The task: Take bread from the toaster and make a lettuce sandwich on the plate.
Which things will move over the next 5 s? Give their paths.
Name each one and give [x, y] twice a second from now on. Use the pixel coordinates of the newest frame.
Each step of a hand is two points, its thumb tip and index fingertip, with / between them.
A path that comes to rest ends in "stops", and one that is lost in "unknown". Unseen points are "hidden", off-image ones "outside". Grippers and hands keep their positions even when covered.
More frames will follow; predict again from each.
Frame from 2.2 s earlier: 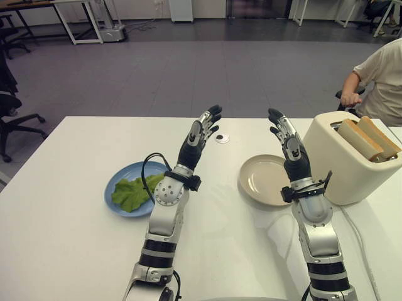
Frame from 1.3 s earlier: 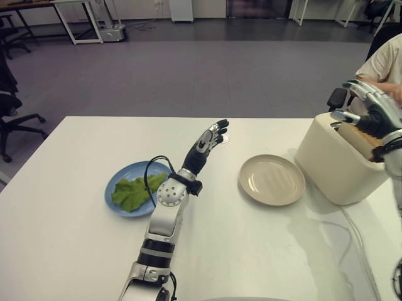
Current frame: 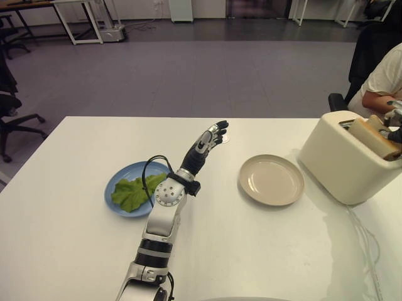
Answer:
bread slice: [377, 147] [364, 115] [352, 84] [289, 140] [277, 182] [278, 194] [278, 200] stops
green lettuce leaf: [136, 191] [136, 191] [136, 191] [136, 191] [136, 191] [136, 191] [136, 191] [136, 191] [134, 190] [128, 186] [157, 168]
beige plate: [272, 180] [272, 180] [272, 180] [272, 180] [275, 187] [277, 195] [279, 200] stops
left robot hand: [208, 133]/[225, 122] [207, 134]/[225, 122] [207, 134]/[224, 122] [204, 131]/[220, 120] [203, 129]/[219, 118] [198, 140]/[208, 122] [188, 158]/[188, 130] [161, 182]/[156, 155] [139, 195]/[135, 175] [133, 190]/[136, 179] [161, 173]/[166, 160]
right robot hand: [380, 132]/[386, 121] [371, 100]/[376, 89] [363, 68]/[366, 58] [292, 125]/[291, 116] [277, 166]/[275, 159] [280, 166]/[279, 150] [282, 150]/[283, 121] [285, 150]/[285, 119] [285, 152]/[286, 122] stops

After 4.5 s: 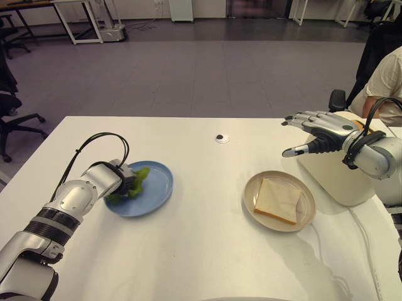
green lettuce leaf: [128, 186] [157, 168] [246, 179] [276, 206] [279, 210] [279, 210] [279, 210] [285, 213] [283, 205] [279, 199] [279, 199]
left robot hand: [133, 190]/[136, 179] [161, 173]/[166, 160] [248, 180]/[256, 168] [273, 194]/[287, 183] [274, 183]/[289, 169] [273, 192]/[283, 176] [269, 201]/[277, 186] [267, 200]/[278, 189] [264, 191]/[275, 182] [254, 166]/[263, 157] [241, 136]/[248, 125]
right robot hand: [283, 154]/[282, 124] [284, 152]/[284, 122] [301, 135]/[309, 104] [307, 131]/[316, 99] [307, 132]/[315, 101] [306, 133]/[314, 102] [305, 134]/[313, 103] [303, 136]/[311, 104] [302, 137]/[309, 106] [313, 138]/[320, 110] [332, 138]/[339, 116]

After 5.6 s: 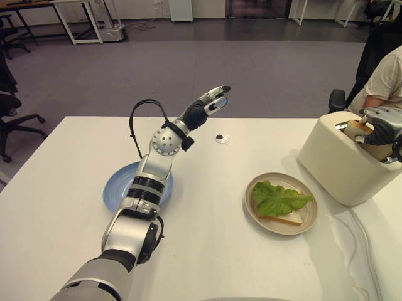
bread slice: [280, 204] [280, 204] [280, 204] [280, 204] [280, 204] [280, 204] [280, 204] [280, 203] [270, 185] [258, 167] [248, 157]
bread slice: [361, 151] [332, 158] [308, 174] [292, 186] [281, 193] [279, 195] [279, 195] [280, 194] [269, 178] [256, 161] [246, 150]
green lettuce leaf: [279, 199] [279, 199] [279, 199] [279, 200] [278, 201] [278, 201] [278, 201] [278, 200] [268, 183] [254, 166] [245, 155]
beige plate: [281, 203] [281, 203] [281, 203] [281, 203] [281, 203] [281, 203] [281, 203] [281, 203] [271, 186] [257, 167] [247, 156]
left robot hand: [225, 100]/[230, 88] [222, 100]/[227, 87] [220, 100]/[226, 87] [221, 100]/[228, 88] [223, 101]/[228, 88] [233, 100]/[256, 90] [274, 280]/[278, 283] [266, 249]/[269, 252] [259, 243]/[263, 246] [247, 213]/[249, 216] [234, 191]/[236, 194]
right robot hand: [356, 139]/[361, 122] [326, 145]/[323, 129] [300, 159]/[289, 146] [286, 171]/[273, 160] [277, 167]/[267, 164] [290, 129]/[263, 135] [317, 275]/[315, 277] [317, 261]/[313, 263] [293, 233]/[290, 234] [278, 205]/[276, 206] [257, 193]/[254, 194]

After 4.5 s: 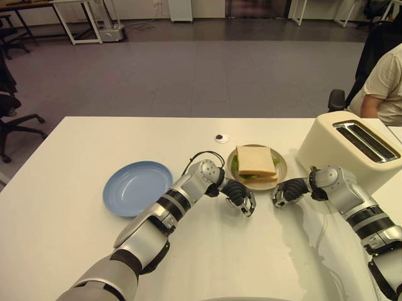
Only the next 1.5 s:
bread slice: [258, 167] [248, 157] stops
bread slice: [256, 161] [246, 150] stops
green lettuce leaf: [254, 166] [245, 155] stops
beige plate: [257, 167] [247, 156] stops
left robot hand: [247, 213]/[249, 216] [234, 191]/[236, 194] [250, 164]/[250, 176] [188, 123]/[213, 120]
right robot hand: [278, 205]/[276, 206] [257, 193]/[254, 194] [271, 138]/[261, 151] [304, 135]/[277, 121]

